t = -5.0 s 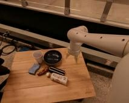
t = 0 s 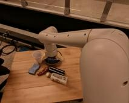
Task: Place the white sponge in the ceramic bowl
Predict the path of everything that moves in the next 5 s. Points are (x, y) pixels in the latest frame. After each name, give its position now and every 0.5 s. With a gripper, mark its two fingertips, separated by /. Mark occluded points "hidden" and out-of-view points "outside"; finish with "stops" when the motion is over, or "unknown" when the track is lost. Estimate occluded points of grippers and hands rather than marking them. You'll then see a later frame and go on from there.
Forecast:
robot's right gripper: (44, 62)/(62, 62) (42, 62)/(60, 62) (40, 63)/(58, 62) (36, 65)/(54, 63) (32, 62)/(50, 61) (26, 62)/(45, 60) (25, 64)/(44, 62) (25, 65)/(43, 62) (25, 66)/(43, 63) (23, 68)/(41, 66) (22, 71)/(39, 68)

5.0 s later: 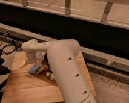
blue-grey sponge: (34, 69) (35, 68) (35, 67) (35, 67) (35, 66) (36, 65) (36, 65) (36, 64) (37, 63) (37, 62) (37, 62)
robot's right gripper: (22, 71)/(39, 68) (22, 71)/(40, 68) (23, 71)/(40, 68) (22, 70)/(39, 67) (25, 71)/(42, 68) (26, 72)/(39, 70) (31, 71)/(36, 71) (33, 70)/(34, 70) (32, 68)/(33, 68) (32, 66)/(33, 66) (36, 64)/(37, 64)

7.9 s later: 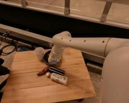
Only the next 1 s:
blue-grey sponge: (54, 61) (57, 55) (57, 54)
robot's right gripper: (53, 62)/(54, 62) (55, 56)/(56, 56) (56, 54)/(57, 54)

